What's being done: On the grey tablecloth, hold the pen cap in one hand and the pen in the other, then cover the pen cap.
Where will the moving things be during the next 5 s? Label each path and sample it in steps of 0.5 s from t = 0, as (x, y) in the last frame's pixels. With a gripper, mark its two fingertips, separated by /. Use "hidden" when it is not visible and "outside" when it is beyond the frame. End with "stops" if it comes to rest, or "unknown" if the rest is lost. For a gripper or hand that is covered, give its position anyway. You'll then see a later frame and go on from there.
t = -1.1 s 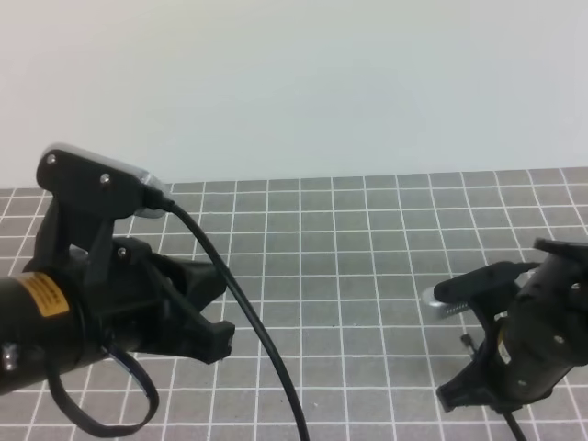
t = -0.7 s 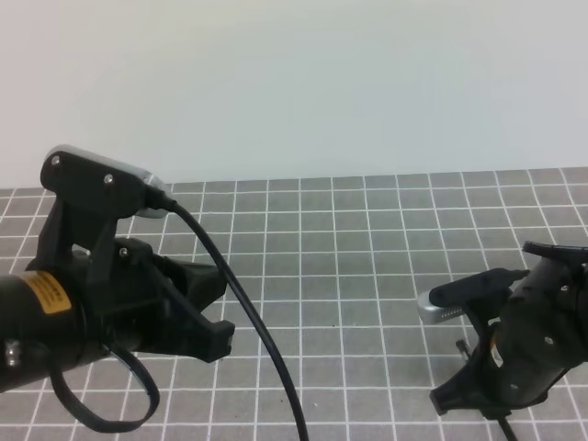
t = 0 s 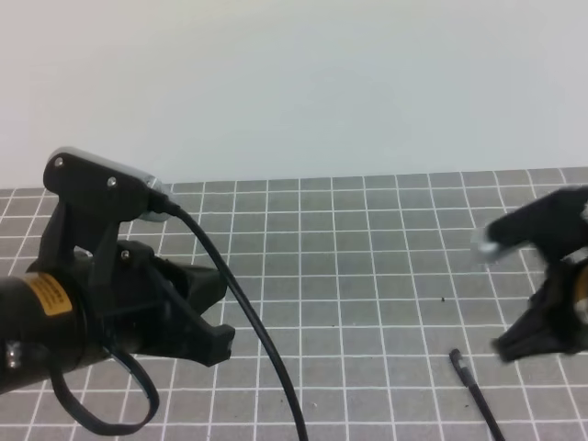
left gripper: (231, 338)/(224, 282) (229, 332)/(222, 274) (213, 331)/(207, 261) (186, 331)/(183, 243) outside outside outside outside outside outside outside

